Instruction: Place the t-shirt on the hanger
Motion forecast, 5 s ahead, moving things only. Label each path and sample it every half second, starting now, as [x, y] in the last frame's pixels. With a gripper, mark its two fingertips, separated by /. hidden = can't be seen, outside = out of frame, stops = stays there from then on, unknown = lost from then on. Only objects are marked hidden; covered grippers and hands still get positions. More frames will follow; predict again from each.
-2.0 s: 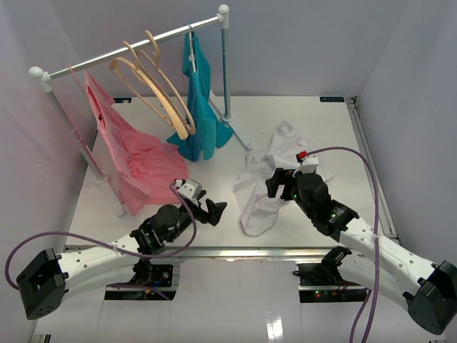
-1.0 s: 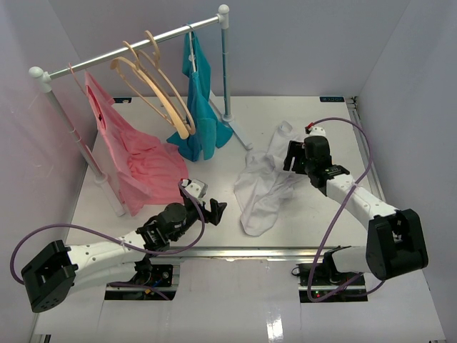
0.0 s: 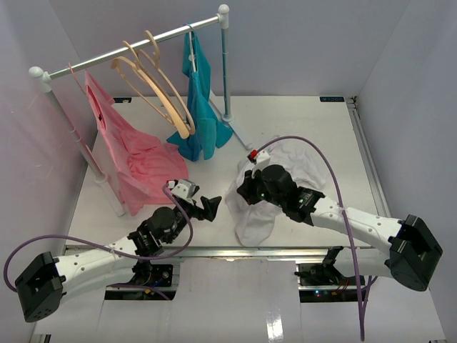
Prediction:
white t-shirt: [270, 186] [265, 190] [259, 194] [257, 196] [251, 199] [248, 200] [247, 200] [249, 194] [249, 186] [246, 201] [241, 204]
robot's left gripper: [200, 187]/[220, 196] [196, 187]/[217, 195] [235, 188]/[253, 197] [240, 202]/[240, 202] [214, 201]/[214, 201] [205, 203]/[205, 203] [206, 205]/[206, 205] [206, 187]/[206, 187] [192, 177]/[192, 177] [183, 201]/[193, 200] [193, 195]/[207, 196]
robot's right gripper: [238, 190]/[238, 190] [240, 187]/[252, 183] [280, 157]/[292, 158] [285, 158]/[297, 159] [270, 164]/[280, 164] [260, 165]/[270, 165] [251, 159]/[259, 159] [270, 136]/[271, 136] [288, 130]/[288, 130] [282, 196]/[288, 196] [275, 175]/[284, 175]

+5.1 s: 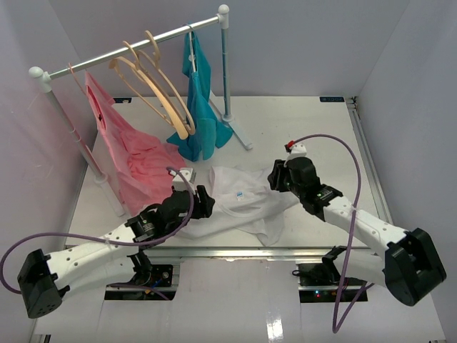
robot's left gripper: [199, 198]/[213, 199] [211, 203]/[224, 205] [211, 201]/[224, 203] [205, 201]/[219, 202] [199, 194]/[215, 195] [176, 151]/[196, 145] [159, 128]/[178, 117] [148, 118]/[167, 107] [151, 115]/[170, 105] [155, 114]/[174, 105] [150, 106]/[171, 95]
robot's right gripper: [269, 177]/[278, 176] [267, 190]/[276, 188] [261, 188]/[271, 185] [272, 190]/[278, 188] [270, 177]/[270, 177] [265, 184]/[265, 184] [260, 187]/[260, 187] stops

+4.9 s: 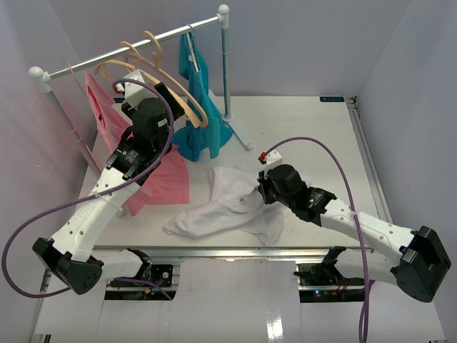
beige plastic hanger: [147, 86] [150, 89] [148, 92] [147, 93] [148, 94] [147, 94] [146, 92] [141, 89] [142, 112] [150, 148] [161, 193]
robot's left gripper: [151, 107]/[171, 96] [161, 106]/[182, 96] [158, 107]/[177, 97] [148, 102]/[164, 94] [139, 93]/[155, 87] [142, 89]/[153, 85] [145, 86]/[148, 86] [138, 82]/[142, 81] [139, 106]/[143, 106] [147, 143]/[151, 143] [160, 186]/[163, 187]

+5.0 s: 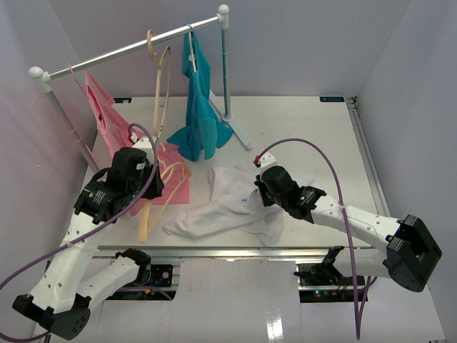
white t-shirt: [238, 206] [238, 206] [238, 206] [238, 205] [239, 204] [241, 196] [245, 198] [246, 199] [251, 202] [251, 205] [251, 207]
beige plastic hanger: [160, 192] [181, 207] [196, 205] [208, 202] [211, 189] [218, 173] [223, 180] [225, 183] [230, 187] [234, 186] [234, 187]
robot's left gripper: [159, 184]/[162, 184] [177, 202]/[179, 202] [186, 203]/[188, 205] [196, 199]/[197, 201] [204, 190]/[206, 191] [210, 172]/[212, 174] [208, 182]/[209, 184] [211, 182]/[213, 184] [219, 185]/[220, 188] [224, 183]/[224, 186] [224, 185]/[225, 187]
robot's right gripper: [261, 192]/[261, 192] [266, 188]/[267, 188] [270, 182]/[270, 182] [270, 181]/[271, 181] [264, 168]/[265, 168] [257, 166]/[258, 166] [267, 159]/[267, 159] [260, 163]/[261, 162] [250, 163]/[251, 163] [242, 169]/[244, 167] [242, 175]/[251, 162]

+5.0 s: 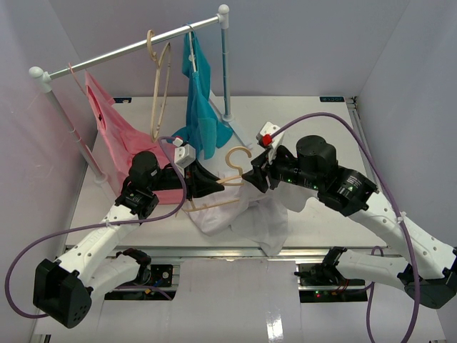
white t-shirt: [251, 207] [253, 209] [256, 211] [258, 214] [264, 214] [263, 217] [262, 217] [260, 216] [258, 215] stops
beige plastic hanger: [234, 187] [238, 187] [243, 186] [248, 185] [261, 182] [261, 196] [259, 196] [254, 186] [249, 176] [245, 169] [252, 176]
robot's left gripper: [224, 185]/[225, 187] [224, 186]/[224, 189] [222, 192]/[222, 194] [223, 190]/[223, 195] [193, 141]/[203, 148] [205, 185]/[212, 186] [209, 193]/[213, 198] [216, 193]/[218, 201] [234, 188]/[239, 196] [239, 183]/[246, 188] [232, 178]/[232, 178]
robot's right gripper: [242, 175]/[251, 162] [247, 186]/[252, 165] [239, 198]/[241, 179] [241, 197]/[241, 193] [262, 183]/[263, 179] [270, 211]/[271, 207] [259, 192]/[261, 188] [250, 175]/[252, 171] [248, 174]/[250, 170] [250, 174]/[252, 170] [258, 176]/[260, 172]

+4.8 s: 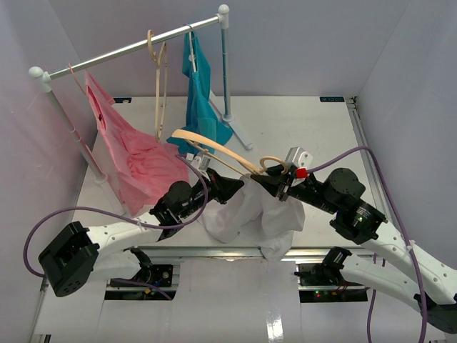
white t-shirt: [257, 214] [254, 211] [254, 209] [256, 207] [260, 207] [282, 216] [282, 221] [272, 223] [266, 224] stops
beige plastic hanger: [246, 169] [258, 183] [267, 189] [274, 190] [279, 191] [293, 193] [285, 198] [268, 203] [258, 204] [255, 199] [255, 193]
robot's left gripper: [243, 182]/[243, 182] [219, 170]/[219, 170] [205, 158]/[205, 158] [207, 159]/[207, 159] [208, 157]/[208, 157] [180, 137]/[180, 137] [190, 156]/[193, 156] [201, 194]/[203, 196] [218, 202]/[219, 206] [234, 208]/[237, 213] [239, 199]/[246, 203]
robot's right gripper: [251, 174]/[253, 170] [263, 181]/[265, 177] [272, 190]/[274, 187] [278, 192]/[280, 188] [284, 191]/[286, 188] [299, 194]/[301, 190] [285, 194]/[287, 190] [271, 195]/[272, 190] [258, 210]/[258, 205] [258, 199]/[258, 195] [258, 194]/[259, 190]

